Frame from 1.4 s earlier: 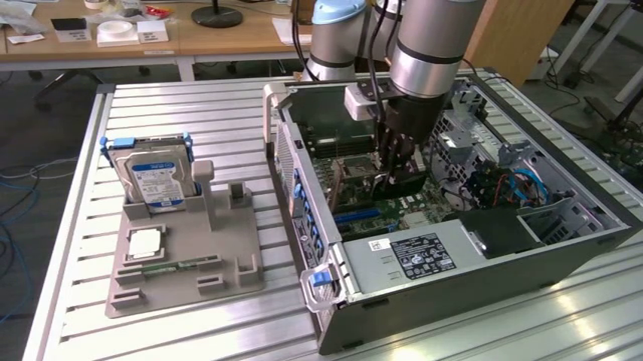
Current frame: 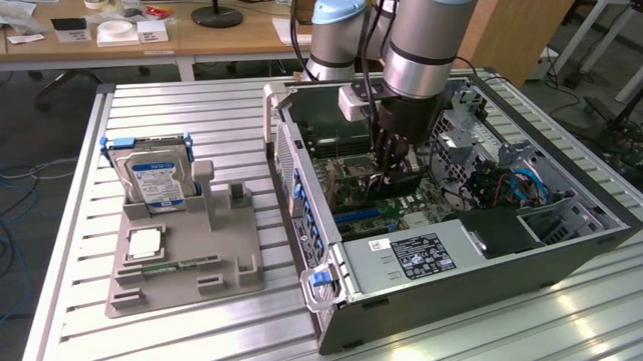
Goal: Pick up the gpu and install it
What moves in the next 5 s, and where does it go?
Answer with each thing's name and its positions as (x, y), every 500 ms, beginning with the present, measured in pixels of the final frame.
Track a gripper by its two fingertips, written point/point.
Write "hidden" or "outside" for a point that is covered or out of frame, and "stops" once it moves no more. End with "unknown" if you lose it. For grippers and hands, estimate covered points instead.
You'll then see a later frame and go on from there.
graphics card: (375, 187) (374, 188) (373, 189) (372, 190) (371, 191) (370, 192) (368, 193) stops
gripper: (379, 181)/(383, 189) (378, 183)/(382, 190) (378, 183)/(382, 191) (376, 185)/(380, 193) (376, 186)/(380, 193) (374, 187)/(379, 195) (373, 187)/(377, 195) (370, 188)/(374, 196) stops

